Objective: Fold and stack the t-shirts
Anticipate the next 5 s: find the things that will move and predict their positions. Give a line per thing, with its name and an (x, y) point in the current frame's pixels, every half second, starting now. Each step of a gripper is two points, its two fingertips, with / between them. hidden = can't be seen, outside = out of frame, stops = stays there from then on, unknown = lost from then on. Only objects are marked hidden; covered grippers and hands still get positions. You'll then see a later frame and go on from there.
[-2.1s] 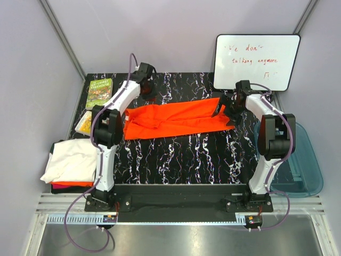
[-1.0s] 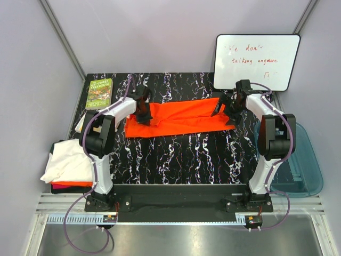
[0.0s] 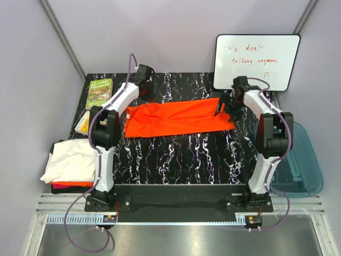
orange t-shirt: (178, 118) (178, 118) (180, 119) (185, 126) (185, 128) (184, 128) (183, 128) (175, 131) (172, 132) (172, 131) (173, 129)
robot's left gripper: (153, 100)/(153, 100) (146, 120)/(146, 120) (150, 129)/(150, 129) (154, 108)/(154, 108) (161, 116)/(161, 116) (183, 140)/(183, 140) (182, 154)/(182, 154) (160, 157)/(160, 157) (150, 154)/(150, 154) (151, 148)/(151, 148) (149, 146)/(149, 146)
robot's right gripper: (214, 116)/(228, 121) (205, 103)/(205, 103) (217, 111)/(217, 111) (208, 139)/(208, 139) (194, 124)/(194, 124) (194, 117)/(194, 117) (212, 108)/(212, 108) (211, 108)/(211, 108) (187, 100)/(187, 100) (181, 109)/(181, 109) (186, 106)/(186, 106)

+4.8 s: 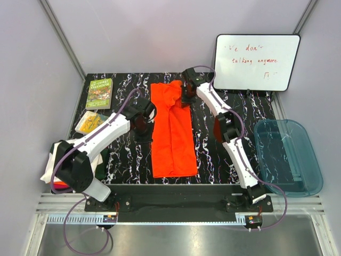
orange t-shirt: (173, 130) (175, 129) (175, 129) (175, 129) (175, 128) (176, 120) (176, 111) (175, 109) (178, 107) stops
robot's left gripper: (150, 147)/(150, 147) (144, 146)/(157, 146) (141, 170)/(157, 166) (150, 171)/(161, 166) (160, 167)/(160, 167) (162, 149)/(162, 149) (162, 130)/(162, 130) (160, 118)/(160, 118) (155, 118)/(169, 111) (152, 128)/(167, 121) (166, 135)/(168, 134)
robot's right gripper: (183, 107)/(183, 107) (189, 105)/(203, 106) (201, 148)/(216, 154) (193, 160)/(204, 169) (194, 169)/(195, 170) (192, 153)/(192, 153) (193, 129)/(193, 129) (189, 116)/(189, 116) (187, 101)/(195, 107) (191, 102)/(198, 107) (197, 126)/(202, 128)

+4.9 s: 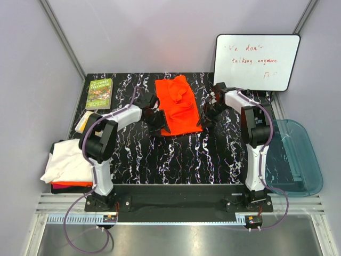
orange t-shirt: (178, 107) (178, 107) (178, 107) (179, 113) (179, 117) (179, 114) (178, 108) (173, 102) (170, 100) stops
robot's left gripper: (162, 135)/(170, 132) (168, 134)/(168, 134) (168, 134)/(168, 134) (164, 141)/(164, 141) (164, 150)/(164, 149) (168, 119)/(168, 119) (163, 111)/(163, 111) (158, 101)/(158, 101) (155, 91)/(155, 90) (150, 100)/(158, 89) (173, 97)/(173, 97)
robot's right gripper: (197, 126)/(202, 128) (199, 128)/(204, 131) (198, 130)/(200, 131) (200, 136)/(200, 136) (202, 140)/(202, 140) (196, 107)/(196, 107) (189, 97)/(189, 97) (183, 88)/(188, 91) (186, 92)/(196, 99) (192, 108)/(204, 115) (193, 111)/(205, 118)

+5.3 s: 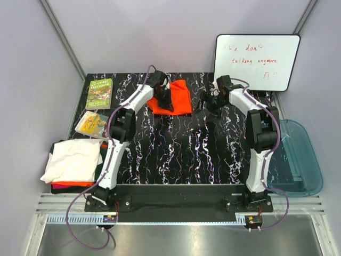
orange t-shirt: (171, 98) (171, 97) (171, 96) (171, 96) (172, 106) (173, 131) (173, 134) stops
robot's left gripper: (173, 110)/(173, 110) (172, 115)/(172, 115) (172, 141)/(172, 141) (169, 97)/(169, 97) (171, 110)/(171, 110) (171, 141)/(171, 141) (159, 119)/(174, 115) (142, 124)/(158, 120) (146, 126)/(159, 123) (149, 127)/(161, 124) (160, 123)/(161, 123)
robot's right gripper: (194, 114)/(205, 120) (194, 117)/(206, 123) (196, 115)/(208, 120) (197, 120)/(209, 126) (197, 122)/(209, 128) (193, 121)/(206, 127) (185, 122)/(198, 127) (186, 123)/(197, 127) (187, 128)/(195, 131) (188, 130)/(189, 130) (188, 131)/(189, 131)

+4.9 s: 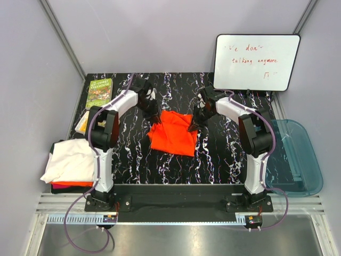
orange t-shirt: (173, 134) (173, 133) (174, 129) (177, 123) (180, 120) (182, 120) (181, 119) (185, 117) stops
robot's left gripper: (159, 123)/(161, 122) (160, 121)/(160, 121) (160, 114)/(160, 114) (162, 106)/(162, 106) (163, 109)/(163, 109) (159, 123)/(159, 123) (167, 107)/(167, 107) (169, 104)/(169, 104) (160, 111)/(170, 107) (151, 117)/(165, 112) (159, 131)/(172, 125)
robot's right gripper: (188, 131)/(189, 131) (189, 129)/(190, 130) (193, 125)/(193, 125) (197, 119)/(197, 120) (198, 114)/(198, 114) (202, 117)/(202, 117) (200, 114)/(200, 114) (206, 108)/(206, 108) (200, 110)/(213, 113) (205, 98)/(221, 102) (204, 101)/(220, 105)

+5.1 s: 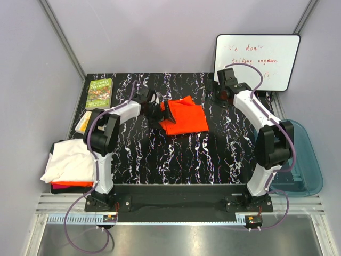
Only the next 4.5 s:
orange t-shirt: (183, 117) (179, 127) (171, 142) (165, 147) stops
white-topped stack of folded shirts: (75, 164) (75, 164) (75, 164) (75, 164) (75, 164) (75, 164) (75, 164) (78, 162) (82, 159) (91, 153)
robot's left gripper: (162, 128)/(175, 122) (174, 117)/(174, 117) (153, 146)/(154, 145) (133, 147)/(150, 143) (108, 136)/(127, 132) (96, 142)/(111, 140) (89, 162)/(89, 162) (92, 167)/(92, 167) (98, 164)/(98, 164) (105, 152)/(105, 152)
robot's right gripper: (204, 102)/(220, 106) (205, 107)/(221, 111) (202, 113)/(218, 117) (199, 116)/(215, 119) (169, 118)/(184, 118) (172, 120)/(187, 120) (173, 123)/(188, 122) (175, 123)/(190, 123) (187, 118)/(202, 120) (188, 118)/(202, 120)

